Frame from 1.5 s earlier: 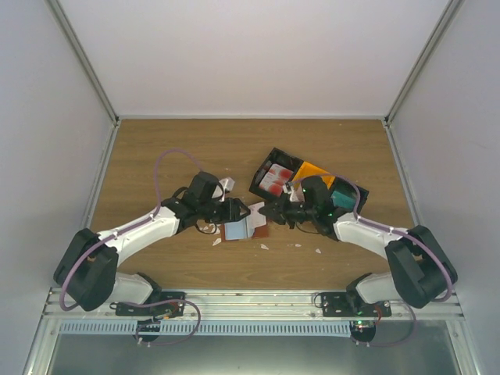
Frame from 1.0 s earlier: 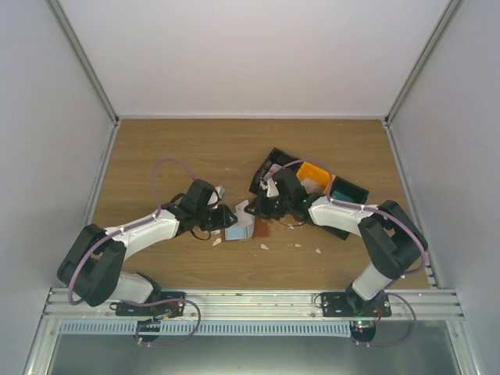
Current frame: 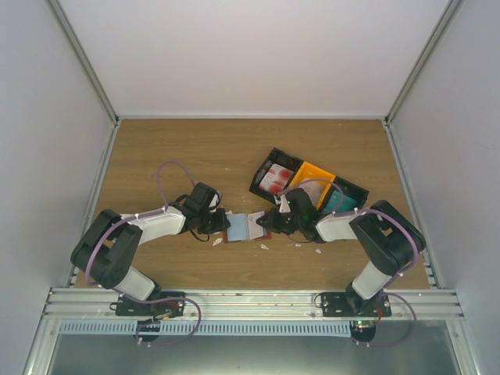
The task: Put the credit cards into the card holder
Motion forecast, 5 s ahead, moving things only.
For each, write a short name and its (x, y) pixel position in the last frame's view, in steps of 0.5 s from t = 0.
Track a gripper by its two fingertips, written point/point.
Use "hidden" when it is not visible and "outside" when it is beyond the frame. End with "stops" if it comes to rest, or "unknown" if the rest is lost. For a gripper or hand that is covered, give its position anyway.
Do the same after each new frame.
pale pink credit card: (256, 225) (254, 225) (252, 226) (250, 226) (248, 227) (245, 228) stops
robot's right gripper: (258, 221)/(258, 222) (255, 219)/(255, 219) (253, 222)/(253, 222) (249, 222)/(250, 222) (246, 223)/(246, 223) (244, 223)/(244, 223) (242, 222)/(249, 225) (238, 222)/(248, 223) (246, 218)/(254, 218) (252, 228)/(255, 228) (251, 230)/(254, 230)

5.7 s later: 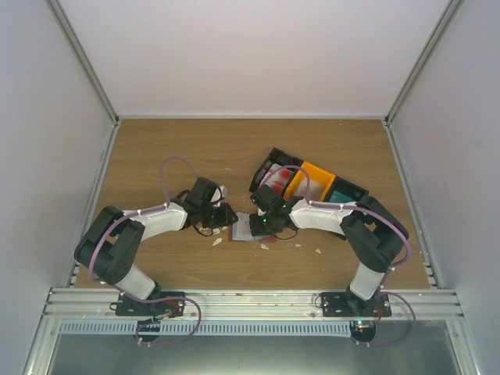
brown card holder: (252, 227) (251, 227) (251, 227) (252, 225) (241, 221) stops
robot's left gripper: (231, 220)/(237, 219) (233, 223)/(241, 221) (239, 224)/(244, 223) (242, 222)/(242, 222) (231, 218)/(232, 218) (234, 221)/(243, 219) (246, 225)/(254, 223) (247, 220)/(256, 218) (238, 206)/(251, 204) (248, 203)/(259, 199) (253, 199)/(261, 195)
robot's right gripper: (254, 230)/(254, 230) (253, 229)/(253, 229) (252, 229)/(252, 229) (253, 223)/(258, 223) (255, 219)/(262, 220) (257, 216)/(264, 217) (269, 204)/(277, 205) (283, 194)/(297, 195) (268, 173)/(281, 167) (270, 175)/(280, 168) (272, 184)/(280, 177)

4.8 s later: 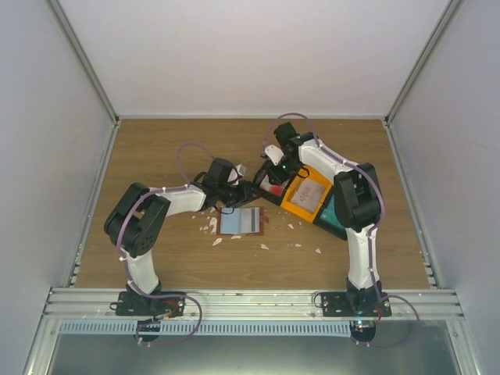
robot's left gripper: (253, 199)/(262, 195) (254, 198)/(261, 194) (259, 192)/(266, 189) stops
robot's right gripper: (271, 183)/(280, 176) (273, 185)/(282, 178) (272, 185)/(282, 177) (270, 187)/(279, 180) (273, 183)/(278, 180) (272, 183)/(277, 179) (270, 185)/(275, 181) (270, 193)/(276, 188) stops

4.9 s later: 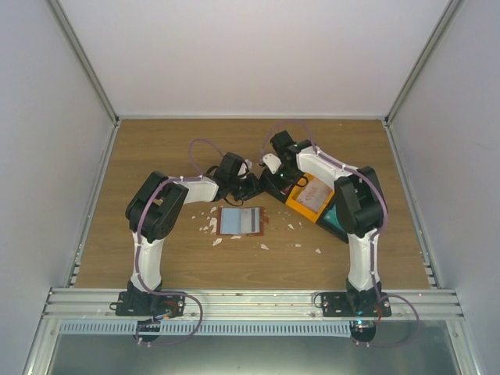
robot's right gripper: (268, 192)/(277, 186) (267, 194)/(275, 188) (269, 192)/(276, 187) (270, 191)/(276, 187) (271, 190)/(276, 186) (272, 189)/(276, 186) (273, 188)/(277, 186) (273, 188)/(277, 185) (276, 186)/(279, 184) (283, 178)/(283, 177) (285, 165)/(285, 165)

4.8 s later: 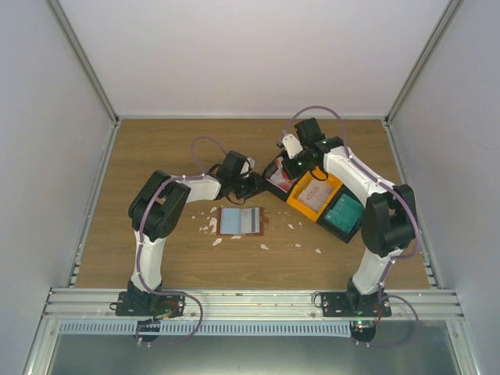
red and white credit card: (284, 170) (272, 181) (260, 191) (251, 193) (244, 196) (230, 214) (233, 223) (234, 221) (236, 221) (239, 221) (242, 221)
robot's left gripper: (262, 191)/(269, 187) (243, 188)/(257, 184) (238, 193)/(251, 191) (246, 195)/(248, 195) (238, 195)/(239, 195) (227, 221)/(227, 221) (231, 223)/(232, 223) (231, 221)/(231, 221) (233, 221)/(233, 221) (235, 222)/(235, 222) (241, 221)/(241, 220)
robot's right gripper: (285, 170)/(285, 170) (279, 171)/(279, 171) (260, 192)/(260, 192) (253, 194)/(253, 194) (254, 195)/(261, 193) (254, 220)/(268, 215) (261, 226)/(272, 222) (258, 224)/(272, 219) (255, 228)/(270, 223) stops

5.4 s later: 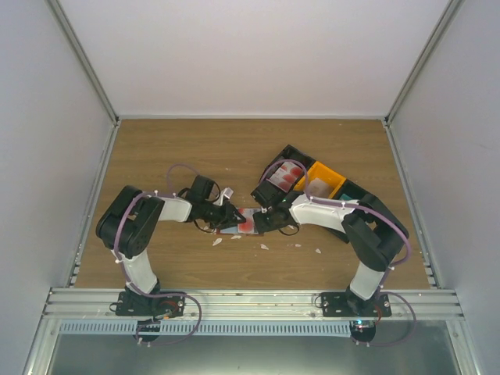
robot's left gripper: (241, 223)/(245, 221) (233, 222)/(245, 219) (225, 221)/(247, 220) (222, 221)/(242, 221) (230, 220)/(243, 220) (237, 222)/(248, 222) (235, 215)/(251, 216) (210, 193)/(230, 191) (204, 200)/(222, 195) (205, 202)/(223, 197) (206, 204)/(223, 198)
robot's right gripper: (257, 226)/(270, 223) (257, 226)/(270, 223) (257, 226)/(270, 223) (256, 225)/(269, 223) (250, 224)/(261, 223) (251, 225)/(262, 223) (257, 214)/(271, 211) (274, 175)/(290, 170) (266, 179)/(279, 173) (264, 187)/(276, 180) (264, 191)/(276, 185)

